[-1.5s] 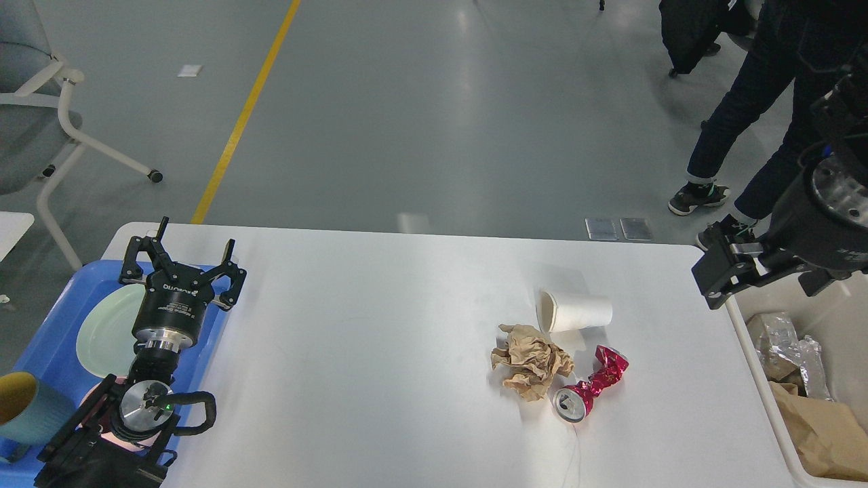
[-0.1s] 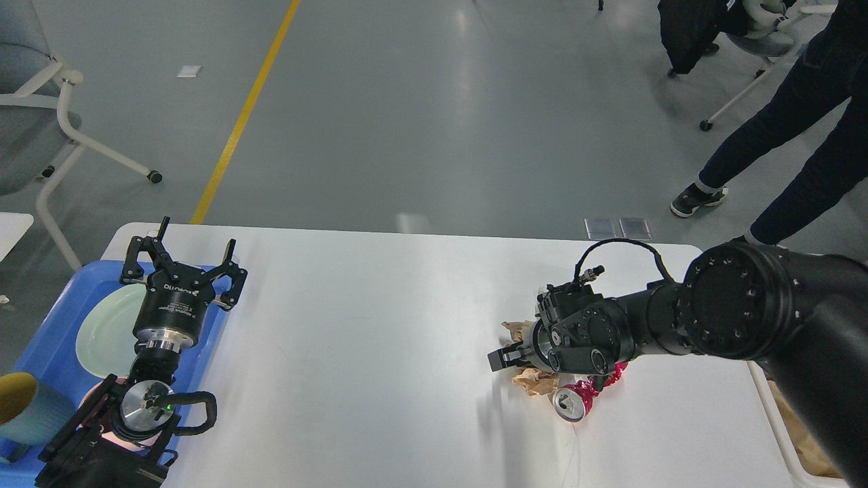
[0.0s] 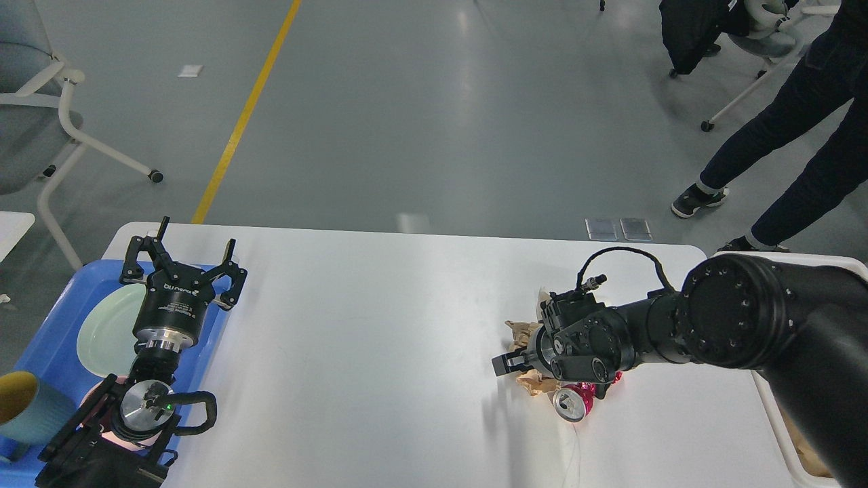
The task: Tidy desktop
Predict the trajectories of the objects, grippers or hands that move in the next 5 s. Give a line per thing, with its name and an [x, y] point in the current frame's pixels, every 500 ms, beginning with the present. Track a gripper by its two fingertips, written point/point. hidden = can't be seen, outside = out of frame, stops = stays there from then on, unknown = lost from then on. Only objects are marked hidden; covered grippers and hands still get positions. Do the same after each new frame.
crumpled brown paper: [533, 358] [542, 348] [552, 337] [569, 324] [729, 312] [799, 305] hidden [822, 407] [829, 400] [803, 400] [792, 397]
robot's right gripper: [506, 362]/[555, 349] [529, 367]/[529, 367] [533, 365]/[533, 365] [560, 346]/[560, 346] [721, 340]/[721, 340] [838, 331]/[838, 331] outside [829, 428]/[829, 428] [796, 407]/[861, 432] [801, 403]/[867, 428] [821, 350]/outside

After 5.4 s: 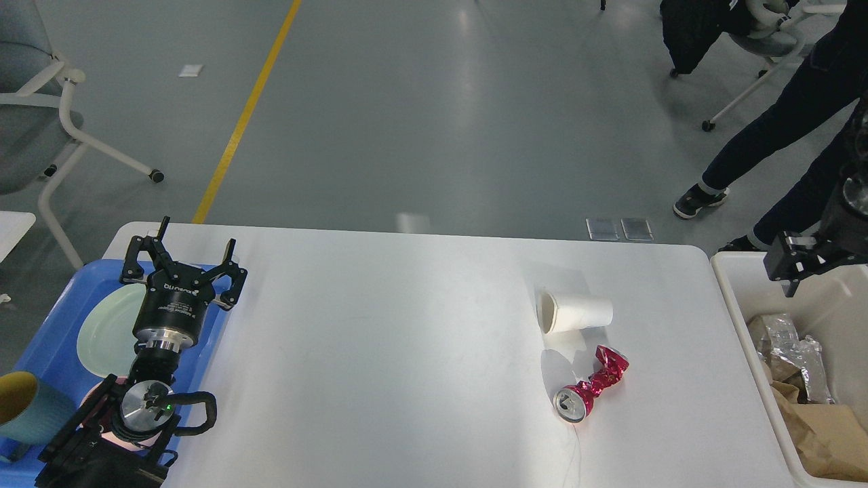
crushed red can: [590, 384] [590, 384] [590, 384] [590, 384] [590, 384] [588, 384] [590, 385] [594, 383] [641, 368] [747, 311] [853, 364]
robot's right gripper: [791, 296]/outside [717, 303]/[809, 293] [684, 322]/[767, 314] [580, 309]/[633, 334] [584, 351]/[629, 377] [579, 376]/[612, 396] [583, 389]/[583, 389] [586, 387]/[586, 387] [654, 367]/[654, 367] [714, 330]/[714, 330] outside

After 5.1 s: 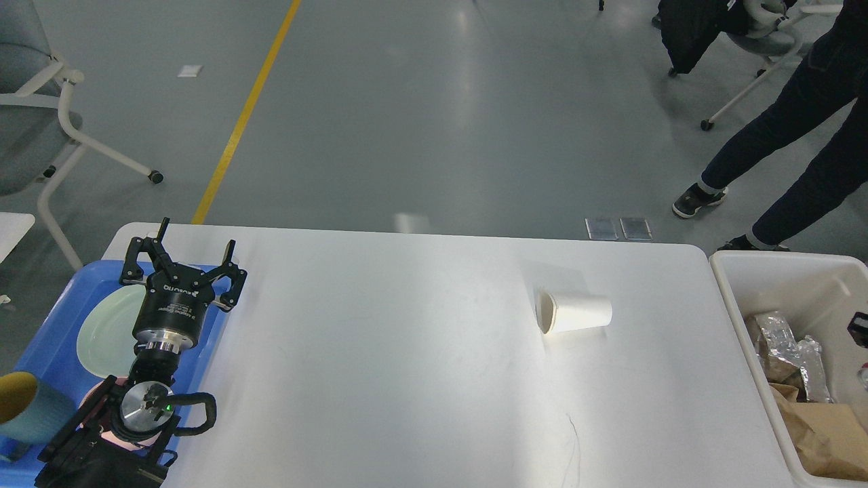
crushed red can: [865, 371] [860, 400] [846, 409] [793, 404] hidden hidden hidden hidden hidden hidden hidden
robot's right gripper: outside [855, 415]/[855, 415] [836, 427]/[836, 427] [809, 397]/outside [814, 377]/outside [780, 312]/[857, 310] [730, 309]/[820, 286] [685, 296]/[775, 289] [591, 269]/[642, 315] [588, 285]/[609, 334] [583, 288]/[598, 335]

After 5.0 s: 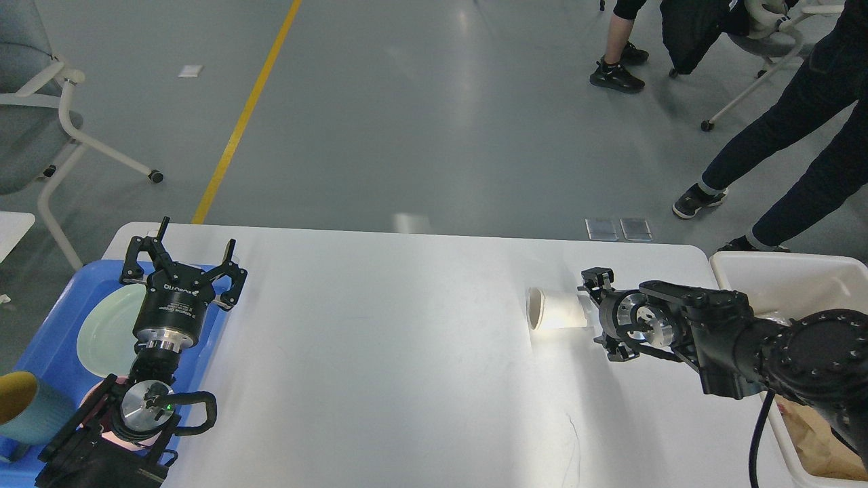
white paper cup: [563, 309] [563, 316] [563, 316] [560, 320] [569, 322] [599, 318] [739, 334] [817, 339] [850, 413] [833, 424] [829, 427]
robot's right gripper: [583, 288]/[598, 335] [572, 286]/[581, 334] [573, 295]/[581, 334] [571, 320]/[571, 320] [579, 324]/[579, 324] [607, 299]/[607, 299] [732, 312]/[732, 312] [836, 317]/[836, 317] outside [847, 414]/[847, 414] [809, 403]/outside

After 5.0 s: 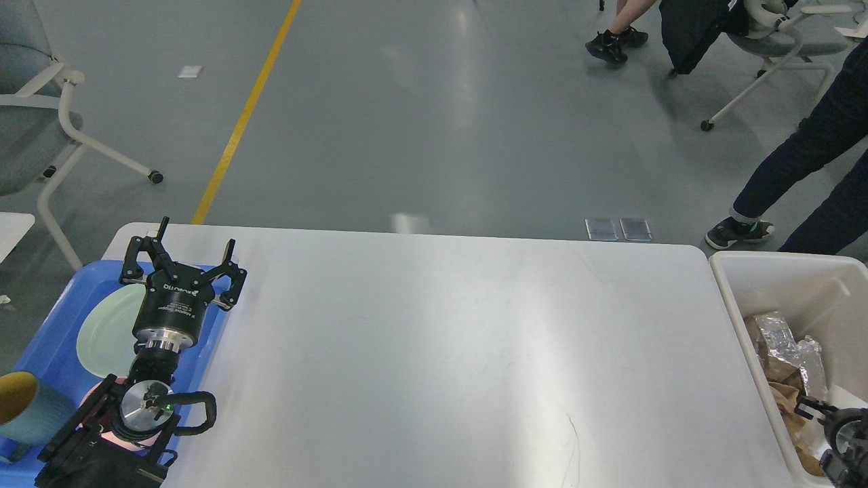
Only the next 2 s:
white paper cup: [830, 426] [819, 442] hidden hidden hidden
robot's right gripper: [808, 405]/outside [827, 393]/outside outside [812, 178]/[757, 217] [724, 196]/[675, 232]

